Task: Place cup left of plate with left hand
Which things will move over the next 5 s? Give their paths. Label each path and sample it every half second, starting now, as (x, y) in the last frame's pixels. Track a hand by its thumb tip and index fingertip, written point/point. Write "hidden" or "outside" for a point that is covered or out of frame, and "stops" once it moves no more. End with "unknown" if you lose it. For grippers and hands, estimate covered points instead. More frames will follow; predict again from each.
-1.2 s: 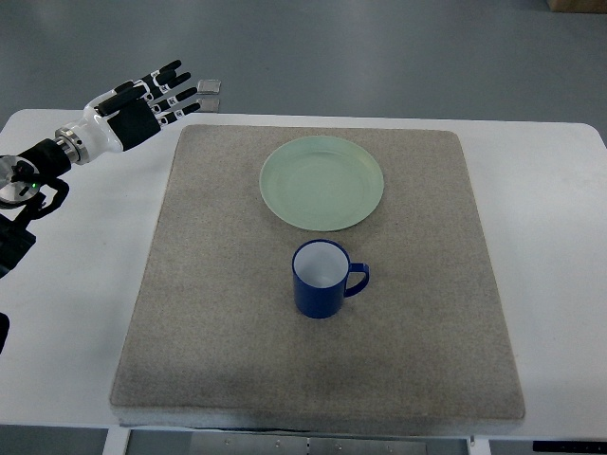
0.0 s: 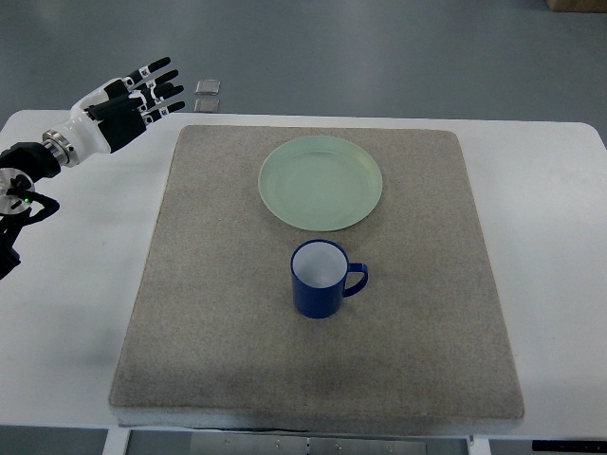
blue mug with white interior: (323, 279) (323, 279) (323, 279) (324, 279) (324, 279) (325, 280) (326, 284) (327, 289) (327, 292) (303, 259) (230, 195)
black and white robot hand: (143, 100)/(170, 60) (197, 158)/(198, 104) (224, 247)/(243, 172) (255, 271)/(280, 195) (287, 295)/(318, 218) (309, 311)/(344, 234) (315, 317)/(351, 240) (318, 318)/(354, 249) (322, 314)/(354, 259) (301, 274)/(329, 224) (232, 203)/(249, 156)

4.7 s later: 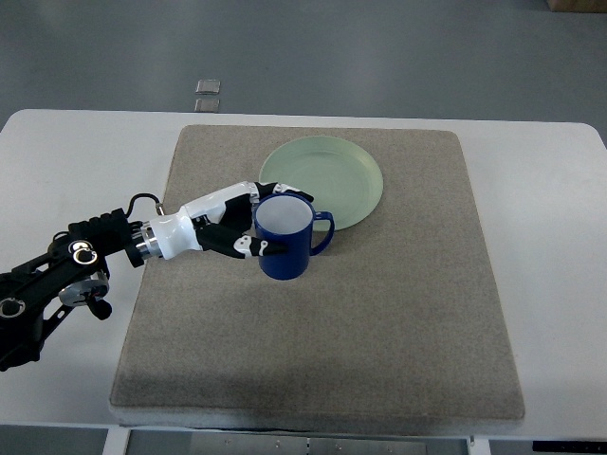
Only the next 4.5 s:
blue mug with white interior: (287, 236) (192, 169) (184, 169) (187, 175) (191, 175) (187, 180) stops
black and white robot hand: (286, 248)/(313, 199) (196, 172)/(206, 127) (191, 172)/(194, 128) (195, 177)/(196, 134) (194, 182)/(189, 129) (170, 168)/(165, 106) (98, 97)/(87, 42) (42, 87)/(81, 49) (62, 77)/(107, 44) (81, 66)/(131, 40)

